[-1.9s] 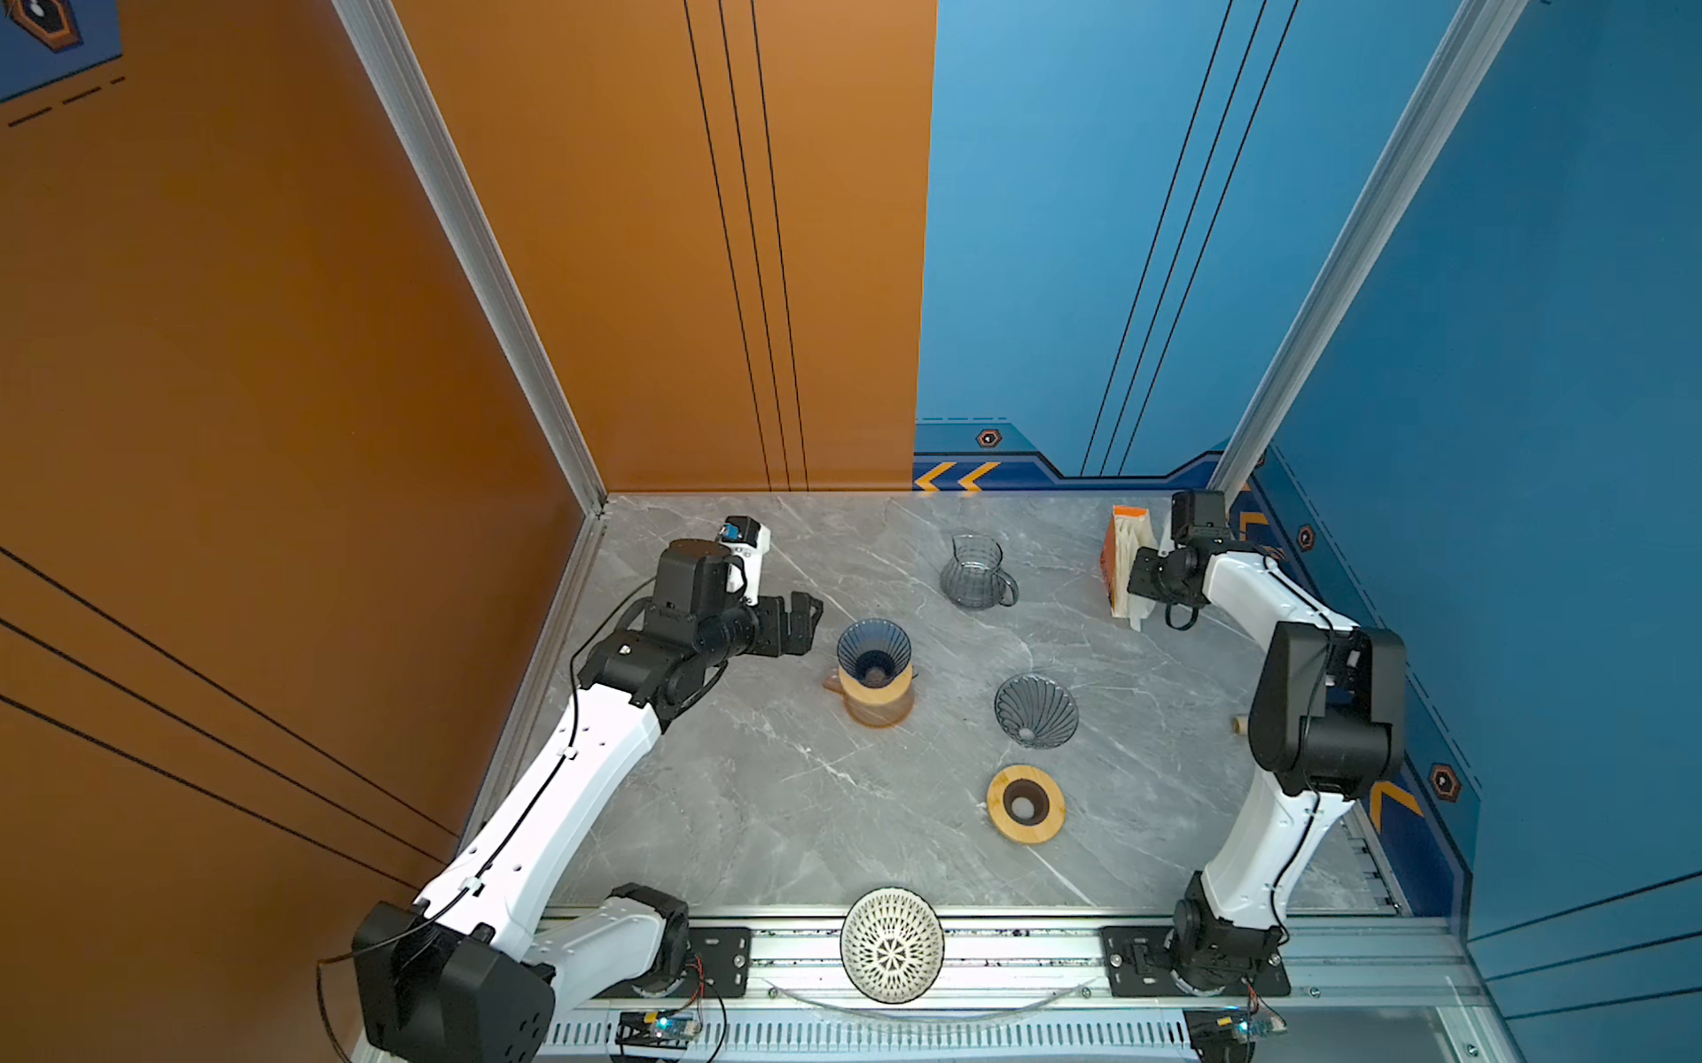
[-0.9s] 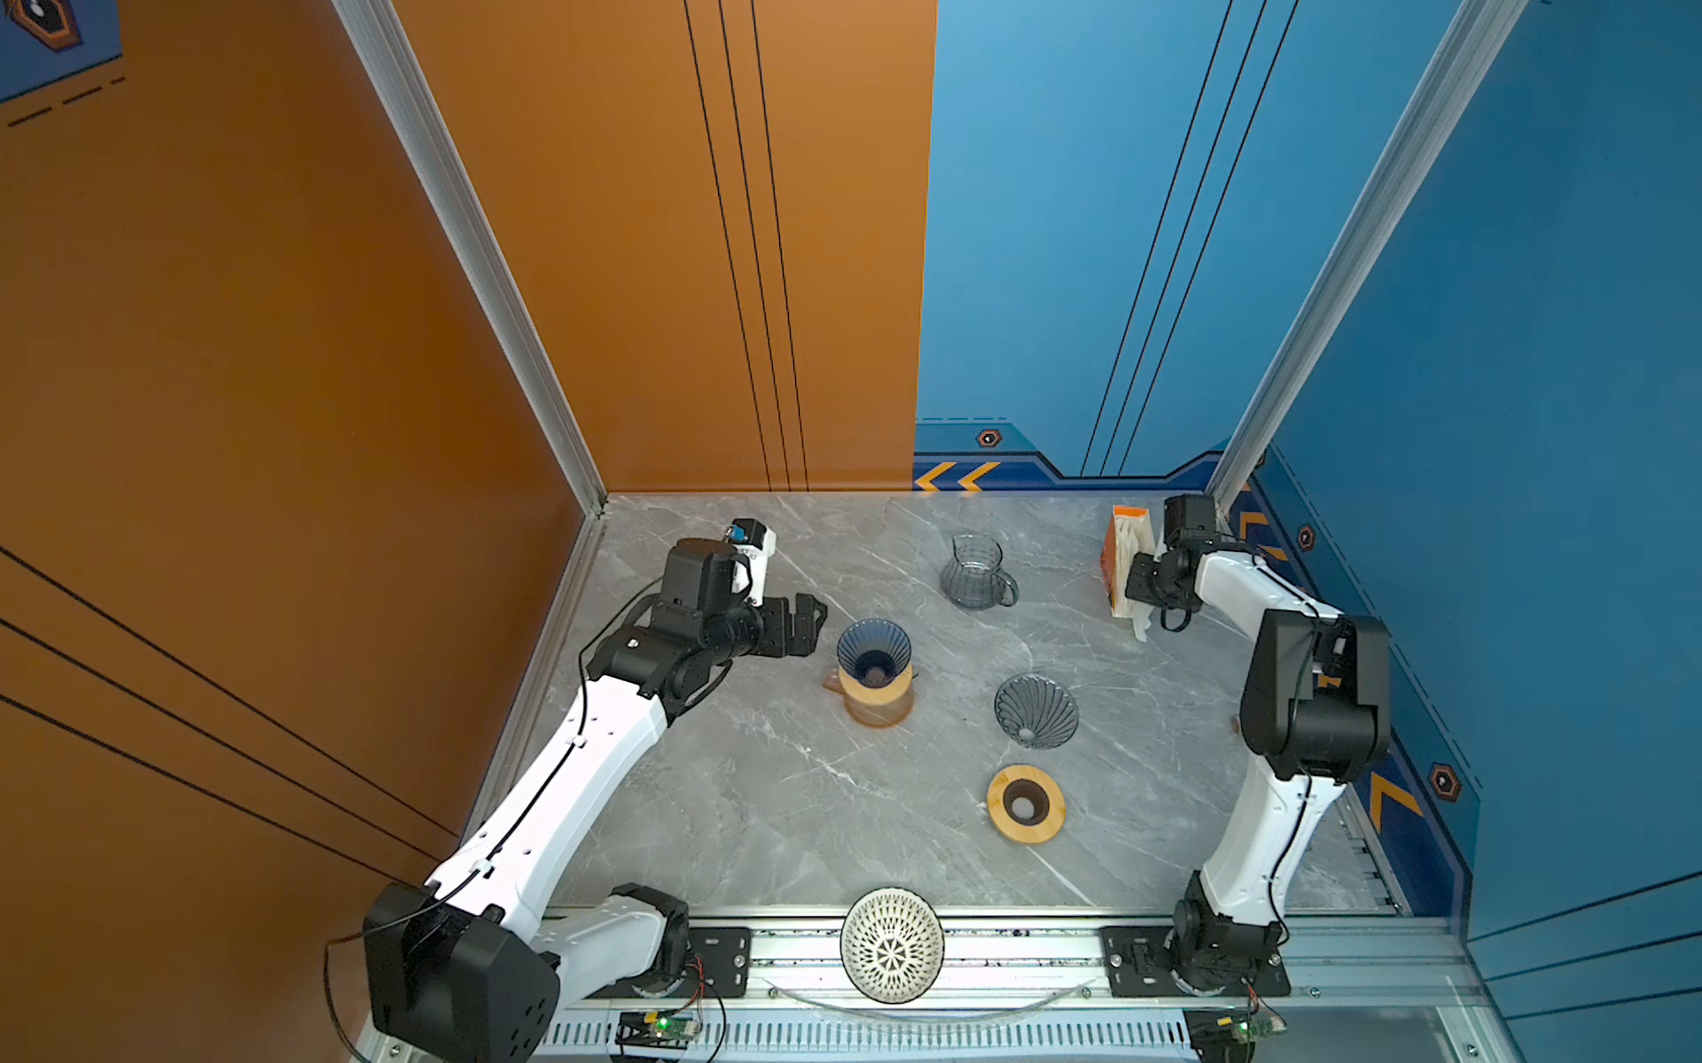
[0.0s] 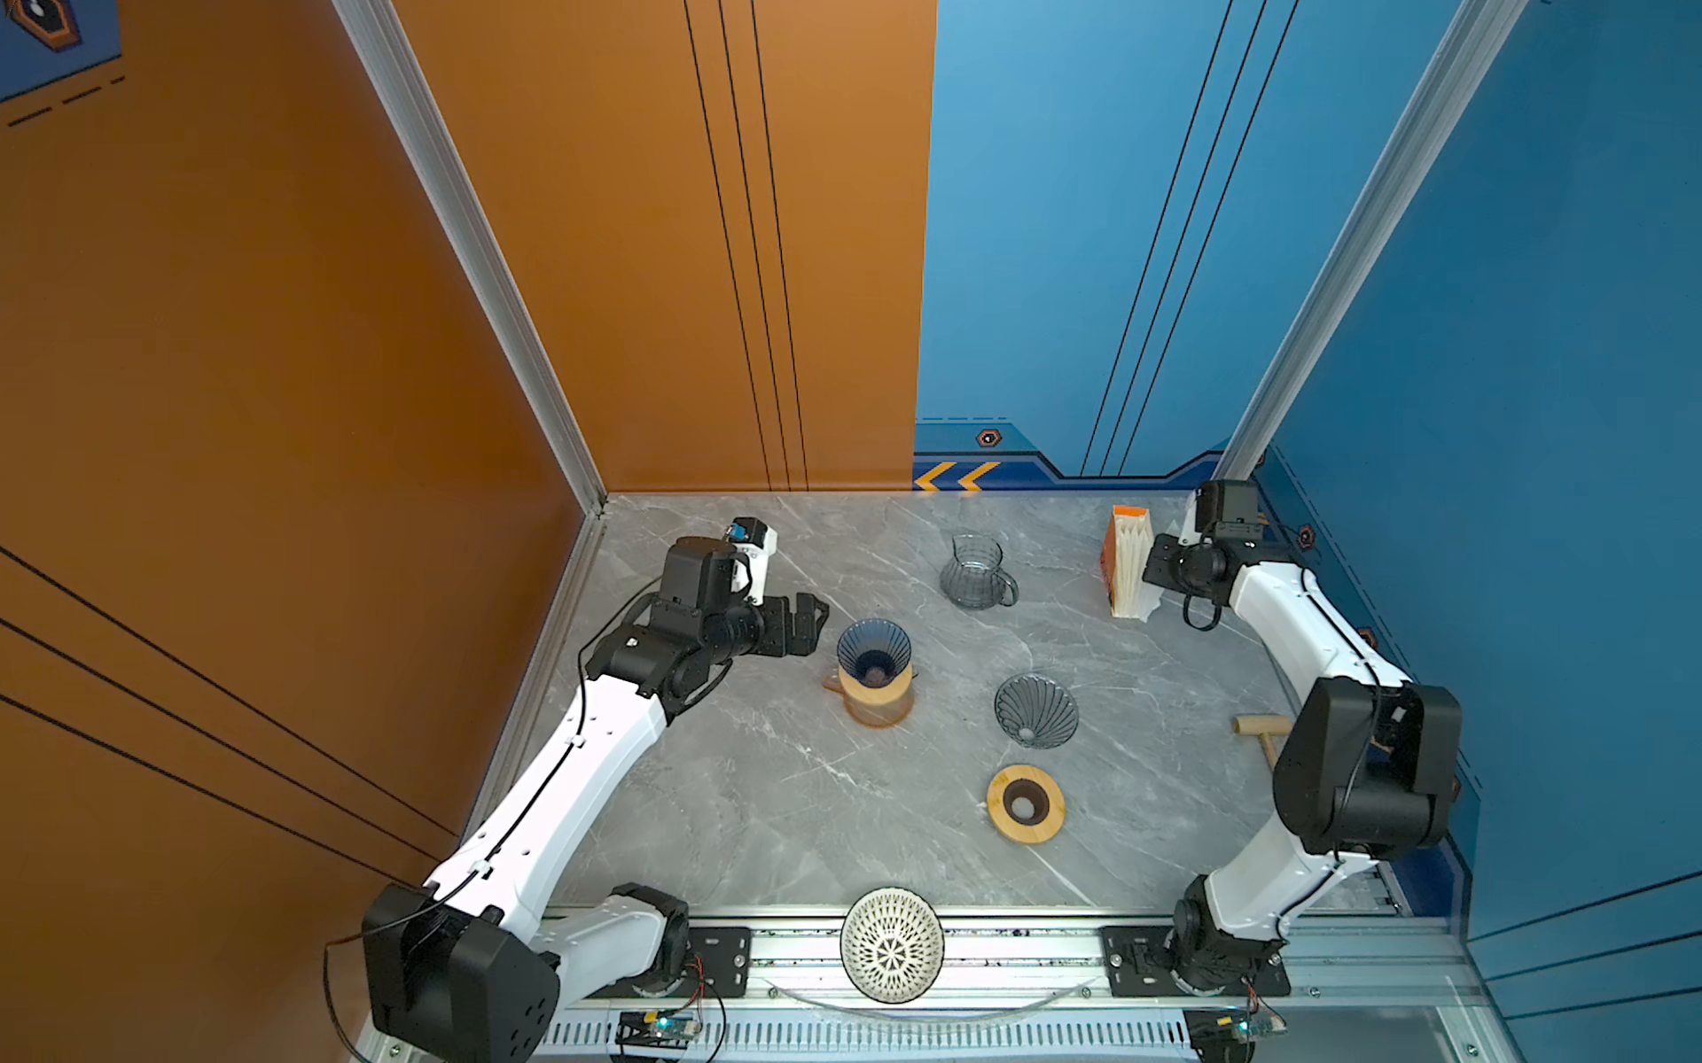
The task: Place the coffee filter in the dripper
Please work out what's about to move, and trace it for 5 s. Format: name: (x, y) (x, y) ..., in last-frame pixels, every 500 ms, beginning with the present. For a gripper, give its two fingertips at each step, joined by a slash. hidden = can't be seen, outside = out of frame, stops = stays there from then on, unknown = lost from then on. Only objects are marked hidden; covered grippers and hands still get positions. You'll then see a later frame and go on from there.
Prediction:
white paper coffee filter: (1146, 593) (1128, 576) (1029, 573) (922, 591) (899, 620) (877, 649) stops
robot's left gripper: (763, 606)/(826, 611) (766, 602)/(829, 608) (766, 598)/(829, 606) (764, 615)/(827, 619) (775, 616)/(833, 616) (800, 623)/(855, 621) (822, 619)/(872, 617) (824, 634)/(865, 634) (817, 643)/(857, 644) stops
robot's right gripper: (1164, 567)/(1165, 567) (1141, 563)/(1142, 564) (1033, 569)/(1034, 569) (926, 581)/(928, 581) (900, 626)/(901, 626) (893, 636)/(894, 636) (887, 639)/(889, 639) (888, 644)/(890, 644) (892, 637)/(903, 634) (900, 641)/(922, 634) (907, 654)/(931, 647)

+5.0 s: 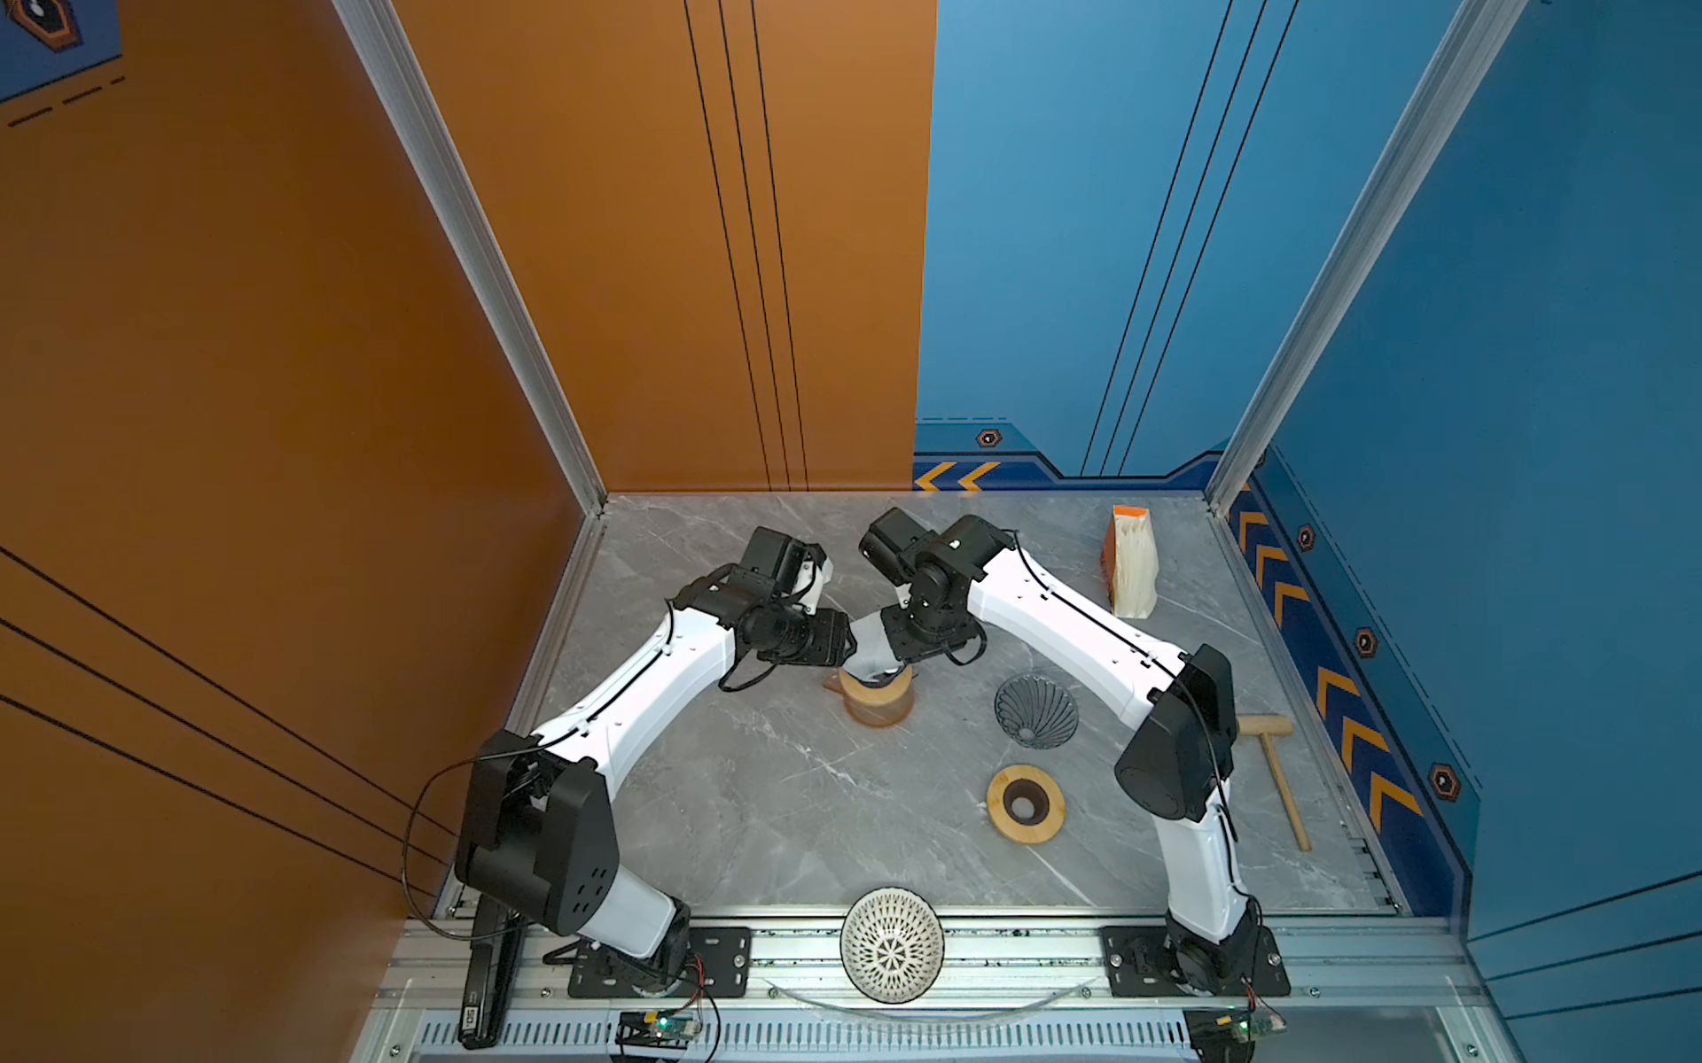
robot's left gripper: (820, 648)/(856, 649) (820, 650)/(855, 651) (821, 641)/(858, 642) (811, 622)/(859, 624) (790, 590)/(852, 595) (784, 588)/(847, 595) (773, 598)/(835, 602) stops
robot's right gripper: (906, 653)/(930, 646) (902, 659)/(927, 652) (895, 653)/(924, 646) (902, 626)/(936, 617) (955, 594)/(989, 585) (1035, 584)/(1071, 581) (1050, 637)/(1086, 637) (1062, 714)/(1099, 722) (1065, 788)/(1100, 803) (1056, 791)/(1091, 806) (1053, 677)/(1088, 681)

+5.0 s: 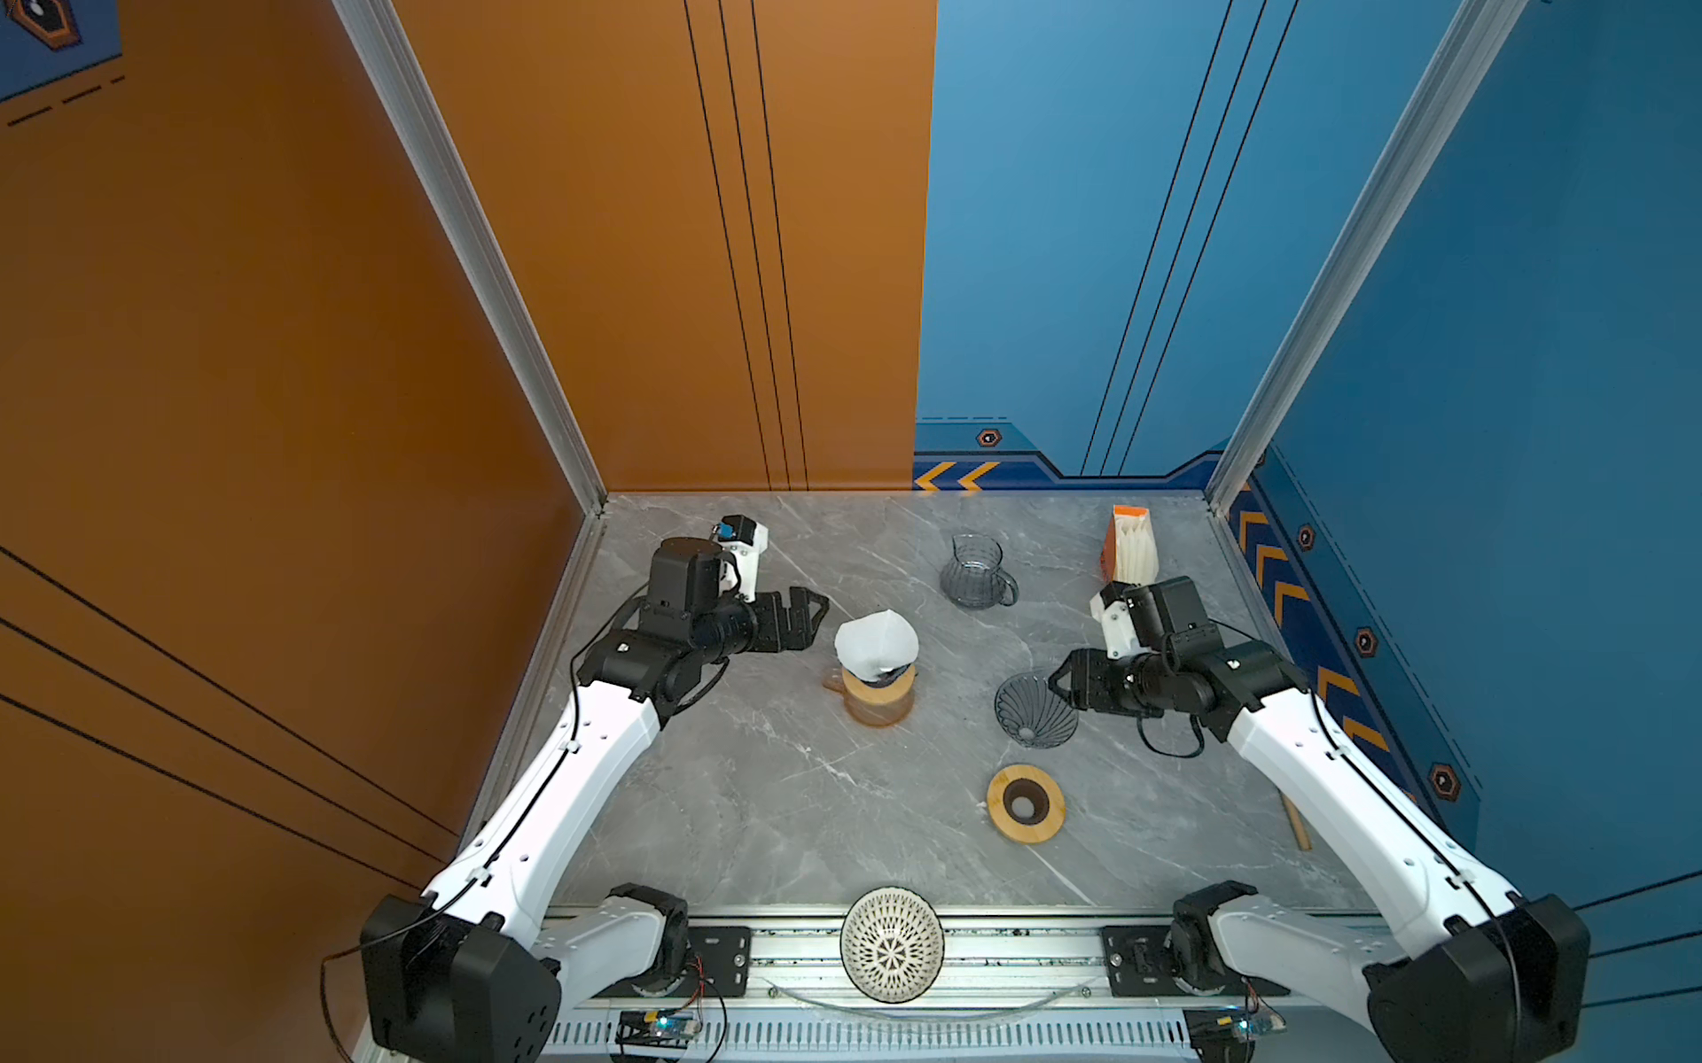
gray glass pitcher: (976, 571) (976, 571) (976, 571) (976, 571) (976, 571) (978, 576) (991, 601) (999, 623) stops
robot's right gripper: (1054, 684)/(1089, 689) (1018, 619)/(1046, 605) (1007, 587)/(1027, 572) (1003, 587)/(1017, 576) (1001, 592)/(1009, 586) (1004, 592)/(1008, 588) (1024, 619)/(1029, 614) (1032, 644)/(1036, 639) (1033, 646)/(1043, 631) (1048, 593)/(1072, 575) (1079, 618)/(1122, 617)

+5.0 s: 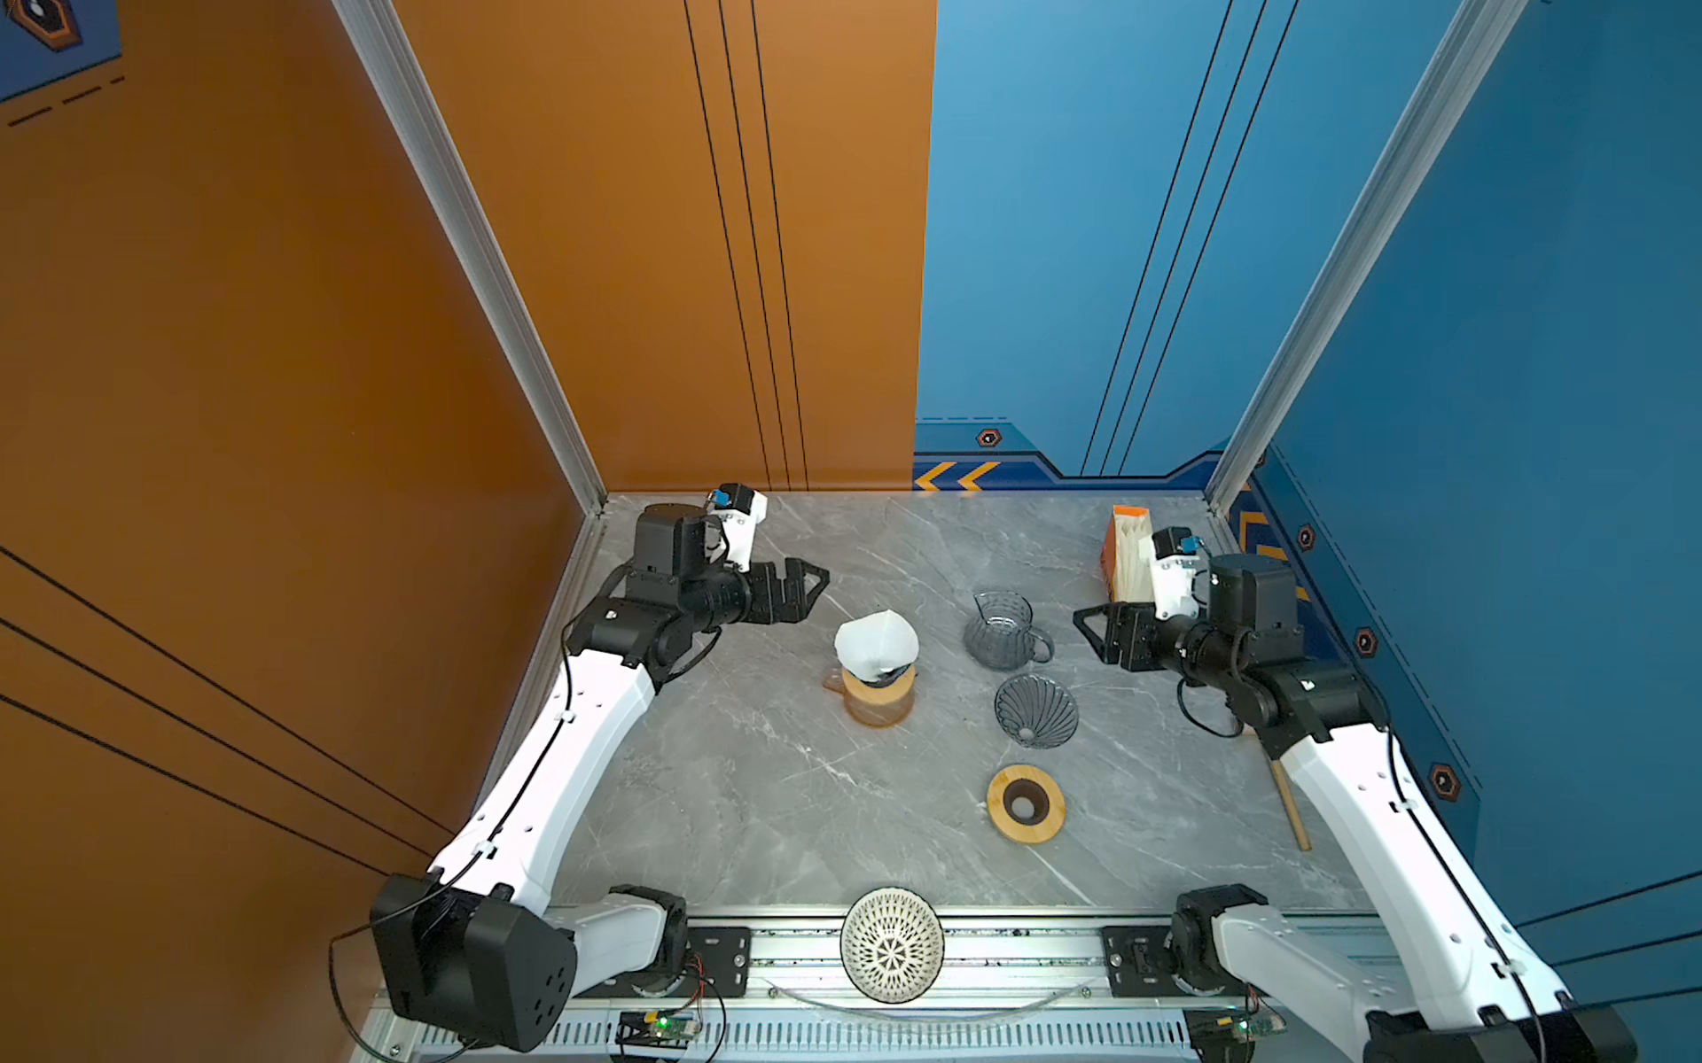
wooden ring holder: (1024, 803) (1024, 803) (1024, 803) (1024, 803) (1024, 803) (1022, 803) (1016, 803) (1011, 805) (1024, 811) (1018, 808) (1005, 722)
robot's left gripper: (769, 575)/(826, 577) (776, 592)/(832, 597) (778, 602)/(834, 607) (781, 606)/(836, 610) (782, 607)/(837, 611) (782, 608)/(838, 612) (783, 612)/(838, 617) (782, 613)/(837, 617) (782, 613)/(837, 617) (782, 613)/(837, 617) (783, 591)/(839, 596)
robot's right gripper: (1079, 618)/(1122, 617) (1088, 746)/(1124, 765) (1059, 812)/(1088, 834) (1043, 805)/(1066, 825) (1038, 806)/(1059, 824) (1034, 806)/(1050, 818) (1030, 808)/(1042, 815) (1026, 808)/(1034, 812) (1040, 815)/(1045, 817) (1037, 809)/(1041, 809) (1020, 730)/(1024, 730)

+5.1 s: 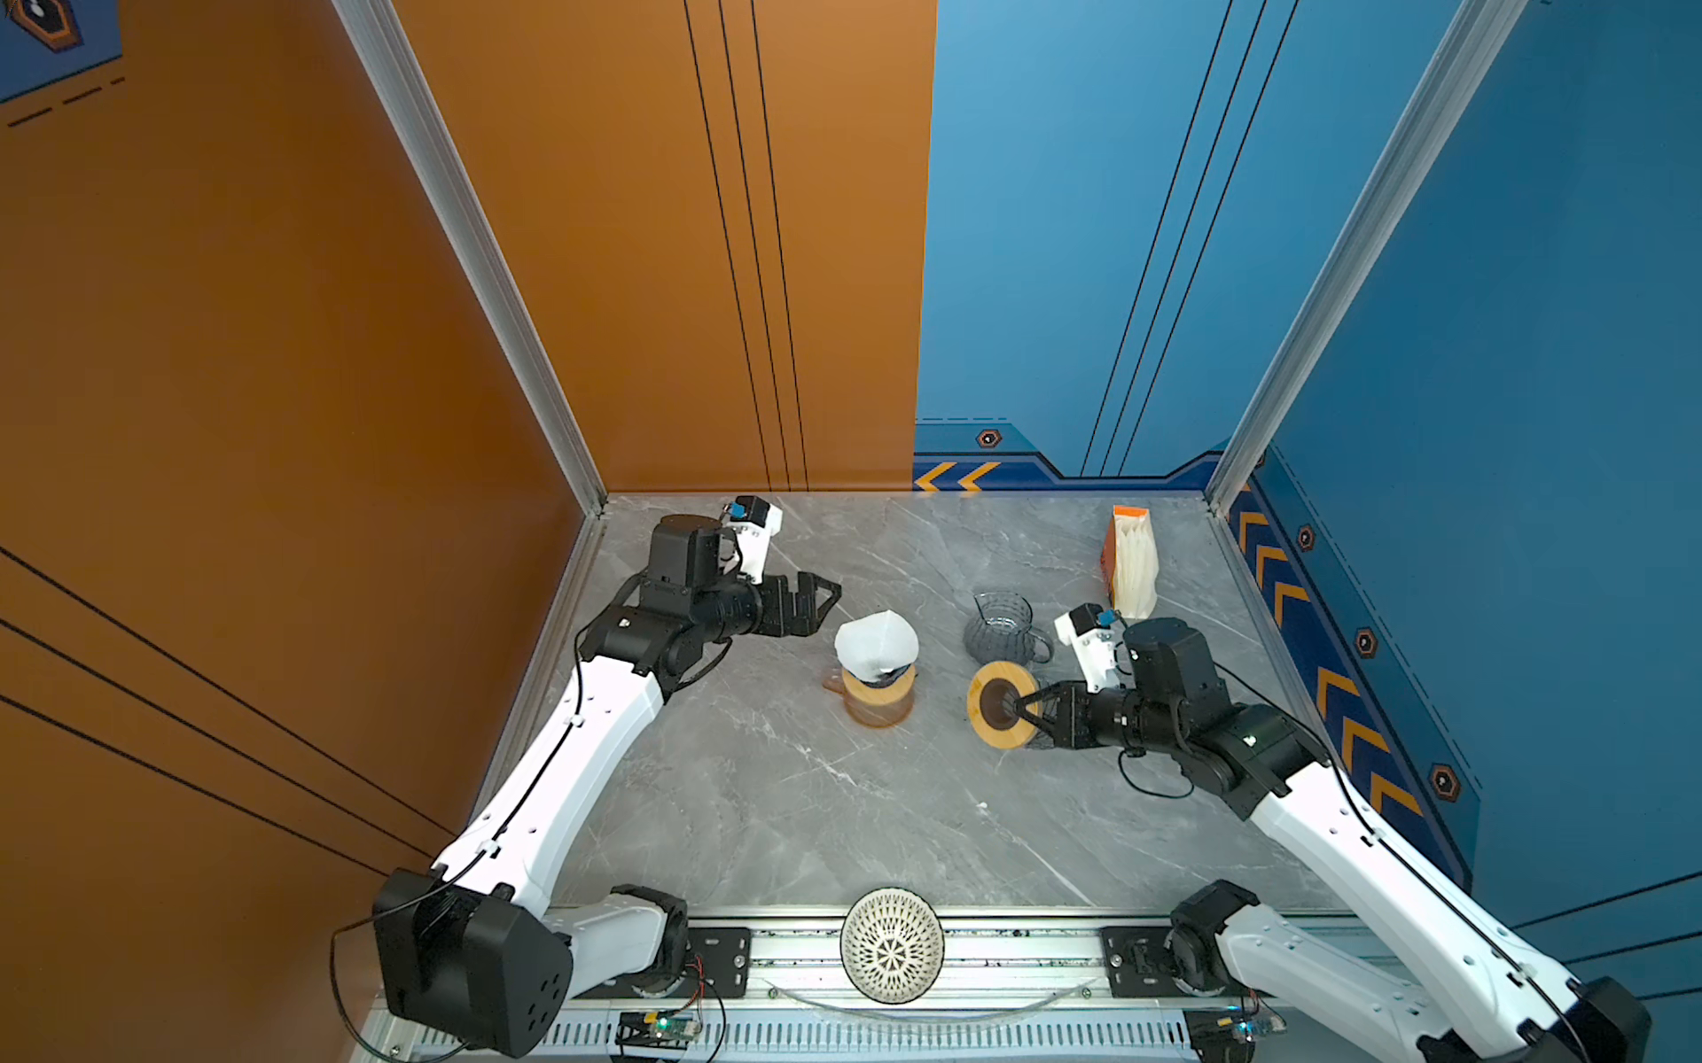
wooden ring holder: (1003, 704) (997, 625) (1002, 603) stops
robot's right gripper: (1020, 705)/(1024, 705) (1015, 623)/(1019, 625) (1016, 604)/(1019, 607) (1014, 599)/(1017, 602) (1014, 600)/(1018, 605) (1019, 603)/(1027, 612) (1033, 596)/(1044, 605) (1053, 611)/(1071, 620) (1066, 665)/(1094, 672) (1054, 713)/(1083, 719) (1045, 717)/(1064, 722)

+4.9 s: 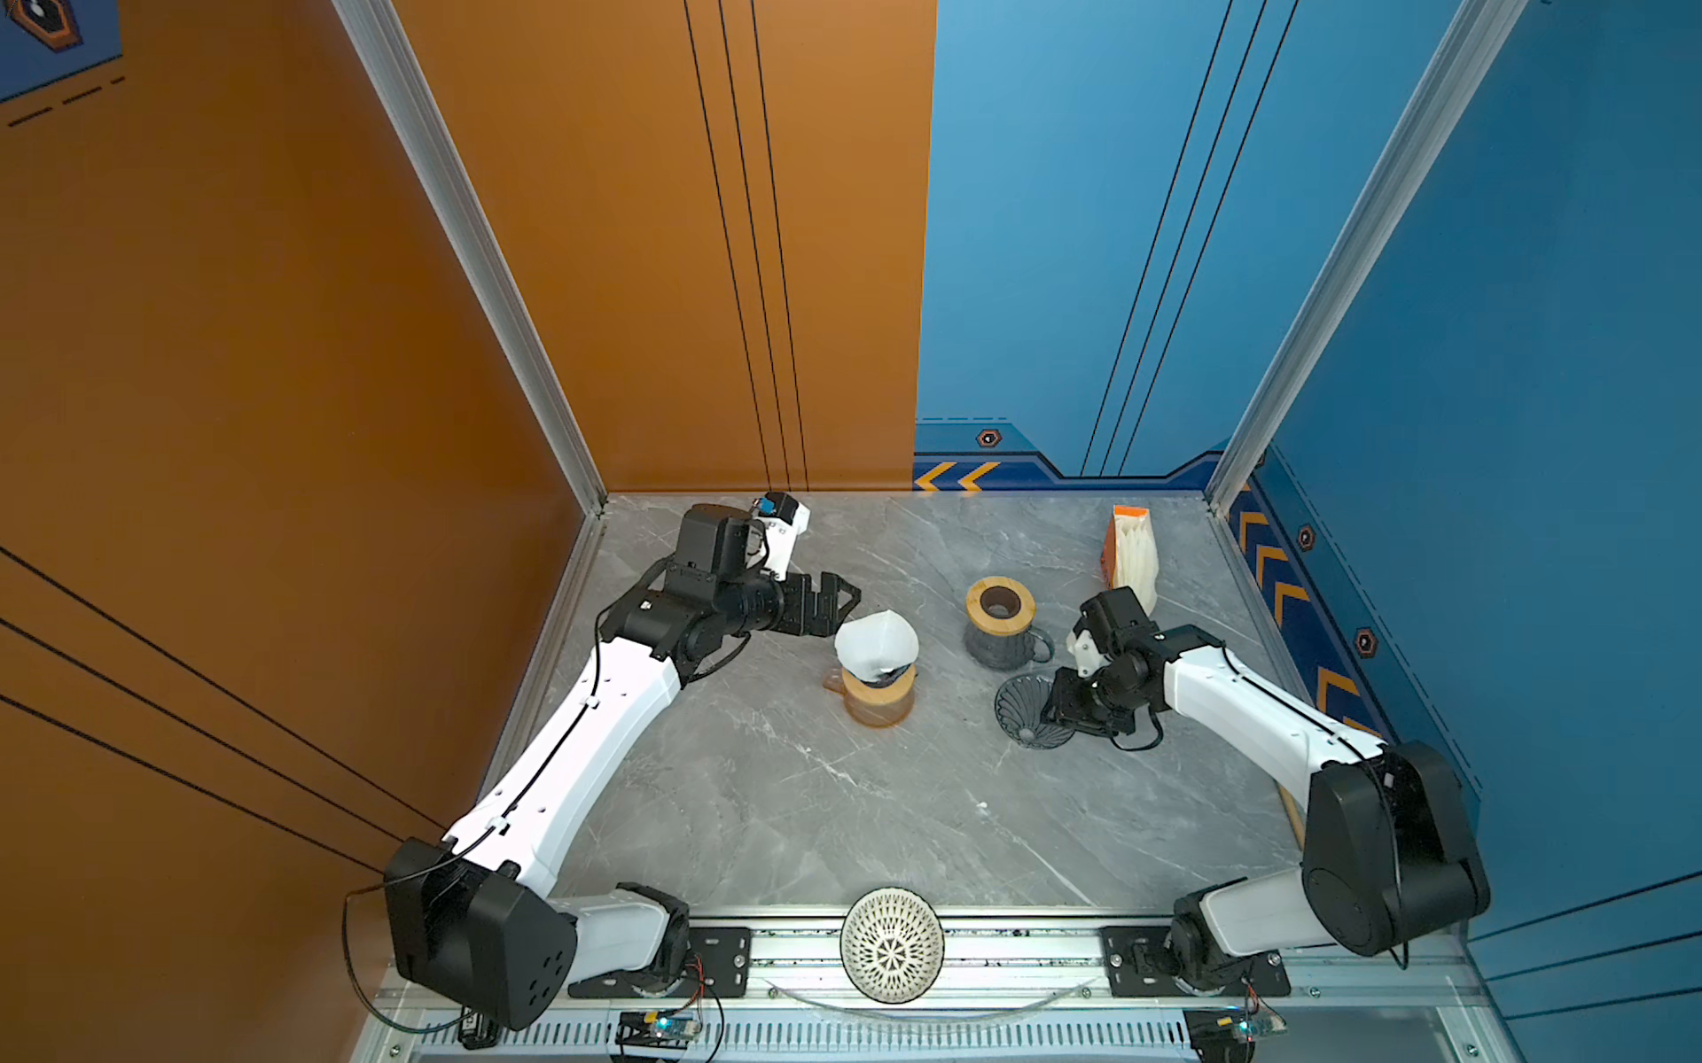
gray ribbed glass dripper: (1034, 710) (1032, 710) (1032, 695) (1033, 672) (1023, 632) (1013, 593) stops
robot's left gripper: (802, 588)/(860, 597) (801, 588)/(859, 597) (806, 590)/(864, 600) (816, 580)/(874, 591) (840, 558)/(897, 570) (871, 554)/(927, 567) (900, 555)/(954, 569) (924, 562)/(977, 577) (934, 561)/(986, 577) (950, 564)/(992, 574) (959, 563)/(996, 571)
robot's right gripper: (1045, 718)/(1067, 724) (1049, 718)/(1058, 720) (1057, 707)/(1059, 708) (1064, 673)/(1066, 674) (1057, 594)/(1059, 595) (1035, 585)/(1037, 585) stops

